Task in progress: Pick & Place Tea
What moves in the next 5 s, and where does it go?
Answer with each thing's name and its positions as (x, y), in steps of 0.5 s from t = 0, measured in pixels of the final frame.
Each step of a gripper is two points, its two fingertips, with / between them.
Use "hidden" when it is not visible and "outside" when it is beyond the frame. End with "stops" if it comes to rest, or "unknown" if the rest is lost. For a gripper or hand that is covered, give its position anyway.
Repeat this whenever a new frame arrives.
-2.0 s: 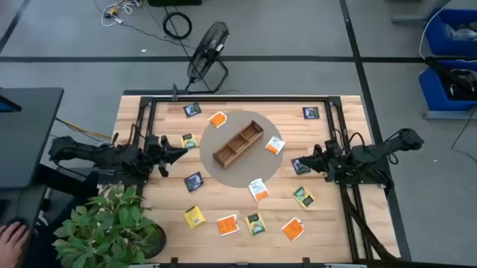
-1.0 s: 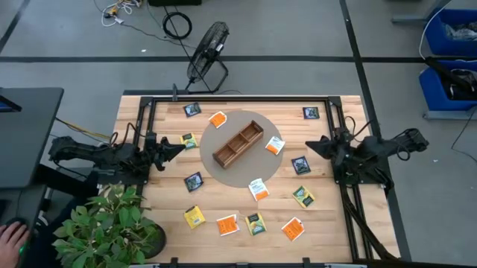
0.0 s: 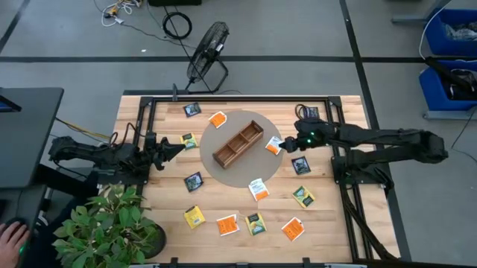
orange and white tea bag: (275, 145) (275, 145) (275, 145) (275, 145) (275, 144) (277, 142) (272, 130) (260, 124) (252, 125) (250, 126) (247, 127)
robot's right gripper: (279, 145)/(286, 143) (278, 146)/(287, 145) (277, 144)/(286, 143) (275, 144)/(284, 143) (279, 145)/(282, 145) (280, 144)/(280, 144) (279, 124)/(279, 124) (262, 116)/(262, 116) (252, 118)/(252, 118) (248, 119)/(248, 119) (248, 119)/(248, 119)

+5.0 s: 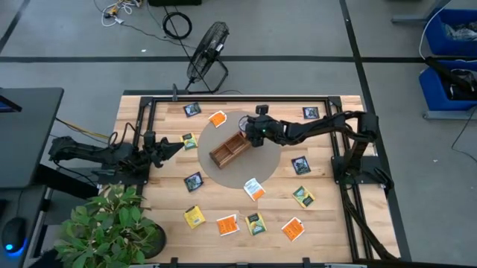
robot's right gripper: (248, 119)/(248, 119) (247, 121)/(247, 120) (246, 123)/(246, 120) (247, 125)/(247, 118) (247, 137)/(248, 126) (249, 165)/(250, 155) (252, 176)/(253, 168) (255, 180)/(256, 171) (254, 186)/(255, 174) stops

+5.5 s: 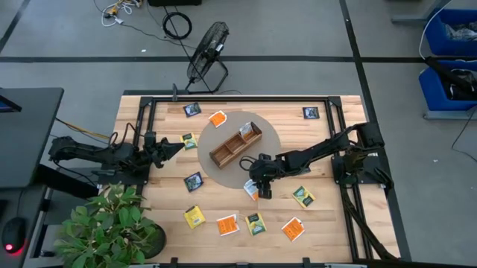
orange and white tea bag: (254, 189) (256, 187) (253, 185) (251, 180) (251, 159) (247, 139) (244, 127) (244, 128) stops
robot's right gripper: (253, 185)/(253, 177) (255, 182)/(255, 180) (254, 176)/(254, 176) (251, 169)/(251, 169) (253, 149)/(253, 149) (254, 123)/(254, 123) (247, 118)/(247, 118) (245, 121)/(245, 121) (247, 119)/(247, 119) (248, 123)/(248, 121) (249, 122)/(250, 116)

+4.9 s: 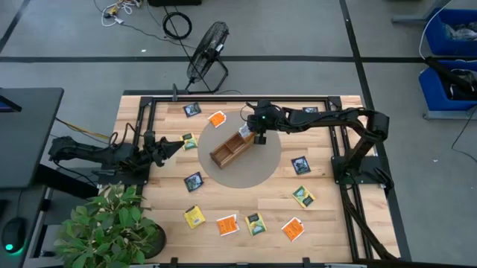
robot's left gripper: (184, 143)/(184, 143) (184, 142)/(184, 142) (185, 142)/(185, 143) (187, 141)/(187, 143) (197, 138)/(198, 139) (203, 144)/(203, 147) (198, 152)/(197, 156) (191, 155)/(190, 159) (186, 155)/(186, 158) stops
robot's right gripper: (249, 123)/(250, 118) (250, 121)/(252, 115) (248, 145)/(250, 139) (249, 167)/(251, 161) (253, 176)/(255, 169) (247, 194)/(248, 188) (239, 217)/(239, 210) (234, 221)/(234, 214) (233, 222)/(233, 208) (238, 222)/(236, 210) (236, 215)/(236, 210)

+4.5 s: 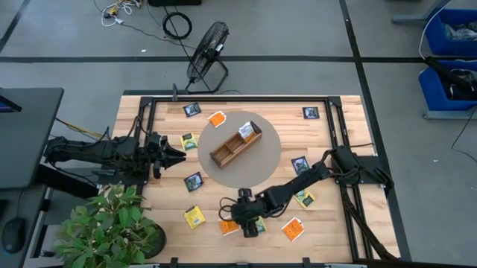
orange and white tea bag: (229, 225) (230, 220) (233, 214) (236, 210) hidden hidden (249, 158) (257, 147) (258, 132) (252, 131) (248, 130)
robot's left gripper: (186, 155)/(186, 158) (186, 155)/(186, 158) (186, 155)/(186, 158) (186, 154)/(186, 158) (186, 150)/(186, 154) (186, 149)/(186, 152) (185, 144)/(186, 147) (185, 140)/(185, 143) stops
robot's right gripper: (238, 222)/(236, 210) (236, 215)/(236, 210) (238, 207)/(238, 207) (236, 191)/(236, 191) (245, 157)/(245, 157) (246, 134)/(246, 134) (244, 144)/(244, 144) (265, 136)/(265, 136) (258, 123)/(258, 123) (252, 121)/(252, 121) (247, 121)/(247, 121)

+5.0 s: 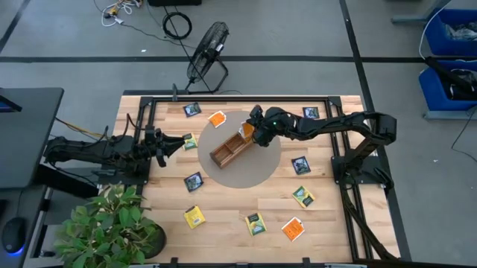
robot's left gripper: (184, 139)/(185, 142) (184, 139)/(185, 142) (184, 138)/(185, 141) (184, 138)/(185, 141) (184, 138)/(185, 141) (184, 138)/(185, 141) (184, 138)/(185, 141) (184, 138)/(185, 141) (184, 139)/(185, 141) (186, 143)/(186, 146) (194, 140)/(196, 141)
robot's right gripper: (247, 121)/(247, 121) (248, 125)/(248, 125) (249, 123)/(249, 123) (248, 124)/(247, 122) (248, 115)/(249, 113) (265, 109)/(266, 108) (271, 99)/(272, 98) (277, 89)/(278, 88) (273, 109)/(274, 107) (264, 127)/(265, 125) (262, 149)/(263, 148)

